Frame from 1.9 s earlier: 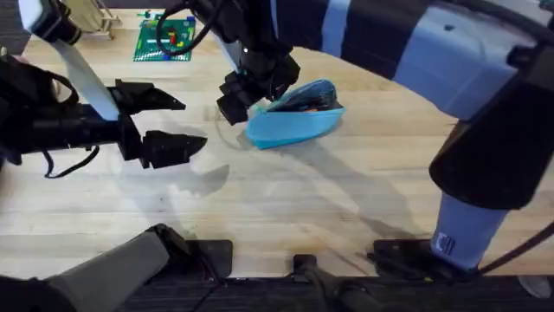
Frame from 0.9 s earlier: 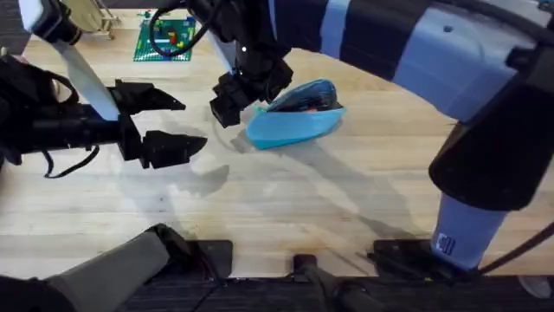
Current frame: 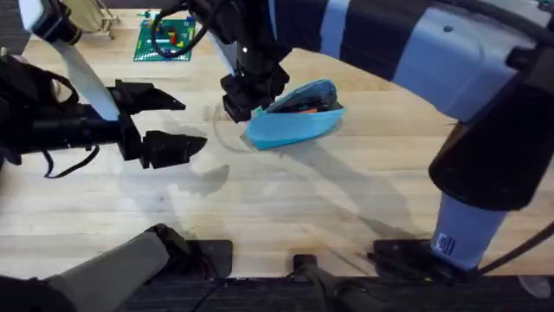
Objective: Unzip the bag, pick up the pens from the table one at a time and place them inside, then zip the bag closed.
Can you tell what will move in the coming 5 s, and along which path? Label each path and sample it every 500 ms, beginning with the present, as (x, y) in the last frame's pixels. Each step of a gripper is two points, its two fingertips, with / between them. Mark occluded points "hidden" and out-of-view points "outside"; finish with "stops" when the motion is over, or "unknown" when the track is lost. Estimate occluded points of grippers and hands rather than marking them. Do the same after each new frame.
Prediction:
robot's left gripper: (184, 106)/(205, 133) (184, 106)/(205, 133) (184, 106)/(205, 133) (184, 106)/(205, 134) (184, 106)/(205, 133) (184, 106)/(205, 134) (192, 111)/(213, 140) (200, 107)/(223, 141) (204, 90)/(226, 127) (221, 97)/(236, 130) (236, 100)/(248, 134)
robot's right gripper: (249, 114)/(260, 106) (249, 115)/(260, 106) (251, 118)/(258, 112) (255, 117)/(255, 116) (254, 107)/(254, 107) (253, 101)/(253, 101) stops

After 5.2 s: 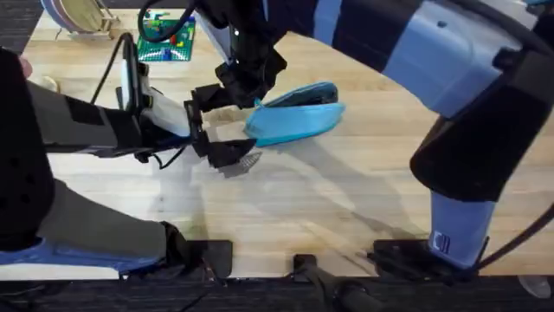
robot's left gripper: (244, 103)/(254, 137) (248, 104)/(257, 139) (250, 109)/(256, 133) (253, 122)/(253, 122) stops
robot's right gripper: (252, 100)/(252, 100) (252, 100)/(252, 100) (252, 100)/(252, 100) (253, 101)/(253, 101) (254, 102)/(254, 102) (265, 99)/(265, 99) (272, 95)/(272, 95) (287, 86)/(287, 86) (309, 76)/(309, 76) (326, 68)/(326, 68) (337, 67)/(337, 67)

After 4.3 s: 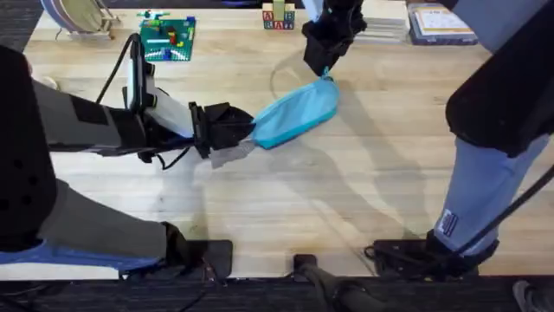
robot's left gripper: (253, 122)/(253, 122) (254, 122)/(254, 122) (254, 123)/(254, 123) (255, 123)/(255, 123) (254, 123)/(254, 123) (254, 123)/(255, 123) (254, 123)/(254, 123) (254, 123)/(254, 123) (254, 123)/(254, 123) (249, 106)/(258, 140) (248, 103)/(258, 139)
robot's right gripper: (322, 70)/(322, 70) (332, 65)/(332, 65) (339, 68)/(339, 68) (346, 77)/(346, 77) (376, 74)/(377, 74) (403, 27)/(404, 27) (429, 6)/(429, 5) (425, 67)/(425, 67) (373, 97)/(411, 76) (370, 100)/(415, 76) (370, 100)/(415, 76)

